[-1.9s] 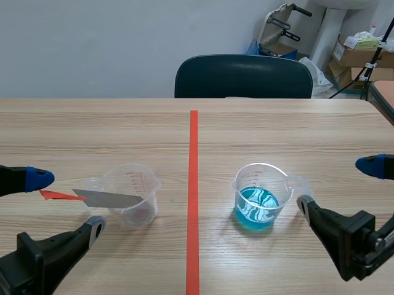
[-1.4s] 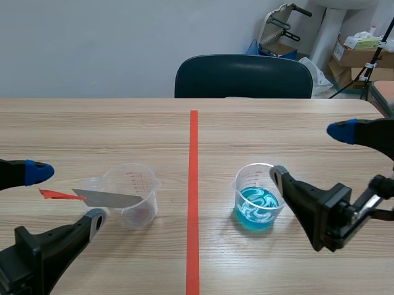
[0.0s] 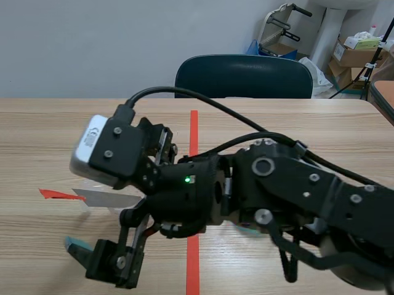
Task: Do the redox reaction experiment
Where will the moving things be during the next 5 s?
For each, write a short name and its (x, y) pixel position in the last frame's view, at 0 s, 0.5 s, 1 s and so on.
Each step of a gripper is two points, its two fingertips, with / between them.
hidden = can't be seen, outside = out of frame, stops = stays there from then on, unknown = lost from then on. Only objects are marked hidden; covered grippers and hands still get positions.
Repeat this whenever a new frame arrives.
metal plate with red clip: (98, 199) (98, 199) (100, 192) (102, 182) (103, 171) (98, 141) (73, 96) (73, 99) (73, 101) (71, 100) (69, 99)
robot's right gripper: (73, 234)/(108, 160) (36, 222)/(77, 156) (50, 198)/(72, 163) (63, 180)/(64, 179) (67, 146)/(68, 144) (58, 96)/(59, 95) (23, 35)/(25, 34) (23, 35)/(24, 34) (23, 37)/(25, 36) (22, 37)/(24, 35) (20, 33)/(21, 32)

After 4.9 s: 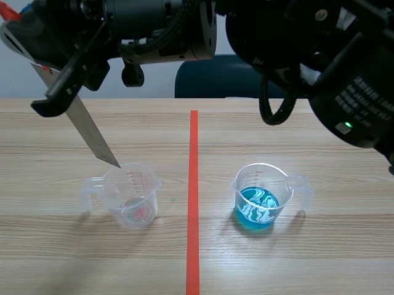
metal plate with red clip: (70, 99) (68, 98) (88, 99) (140, 103) (192, 107) (241, 111) (281, 113) (285, 110) (284, 109) stops
robot's right gripper: (20, 33)/(21, 32) (19, 32)/(21, 31) (33, 30)/(35, 29) (84, 21)/(86, 20) (176, 43)/(177, 42) (254, 47)/(254, 46) (281, 59)/(281, 57) (282, 51)/(282, 50) stops

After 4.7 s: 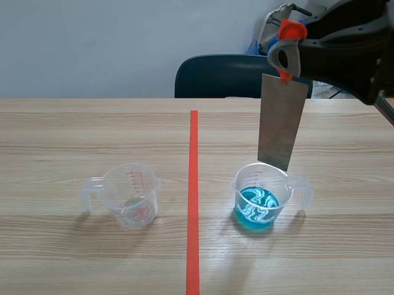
metal plate with red clip: (283, 107) (283, 107) (283, 107) (282, 107) (279, 109) (276, 110) (276, 112) (276, 114) stops
robot's left gripper: outside outside outside outside outside outside outside (31, 235)/(31, 235) (128, 196)/(128, 196) (193, 178)/(193, 178) (221, 179)/(221, 179)
robot's right gripper: (281, 48)/(281, 47) (281, 48)/(281, 47) (281, 48)/(281, 47) (281, 48)/(281, 47) (281, 48)/(281, 47) (272, 53)/(273, 51) (274, 65)/(274, 63) stops

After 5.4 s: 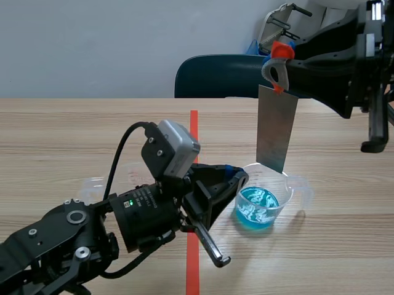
robot's left gripper: (241, 176)/(241, 176) (244, 167)/(244, 167) (231, 156)/(262, 184) (216, 154)/(258, 203) (171, 186)/(204, 243) (145, 197)/(179, 265) stops

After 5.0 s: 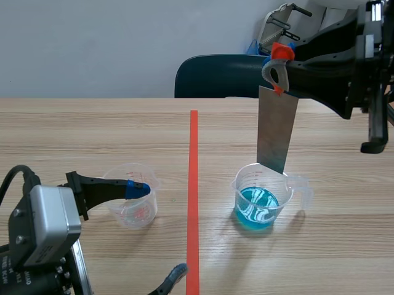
metal plate with red clip: (276, 117) (276, 117) (276, 119) (272, 131) (267, 151) (261, 169) (255, 185) stops
robot's right gripper: (274, 66)/(274, 65) (274, 66)/(274, 65) (274, 66)/(274, 65) (264, 88)/(265, 86) (259, 119)/(260, 118) (257, 155)/(257, 153) (248, 166)/(248, 165) stops

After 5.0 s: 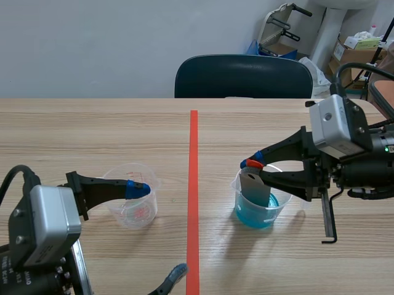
metal plate with red clip: (255, 186) (255, 185) (254, 184) (254, 184) (254, 184) (254, 185) (255, 185) (255, 186) (255, 186) (255, 186) (267, 181)
robot's right gripper: (248, 167)/(248, 166) (247, 166)/(247, 164) (247, 165)/(247, 163) (247, 165)/(247, 164) (247, 166)/(247, 164) (247, 166)/(247, 165) (248, 168)/(248, 166) (248, 168)/(248, 166) (248, 168)/(248, 166) (248, 168)/(248, 166) (263, 163)/(263, 161)

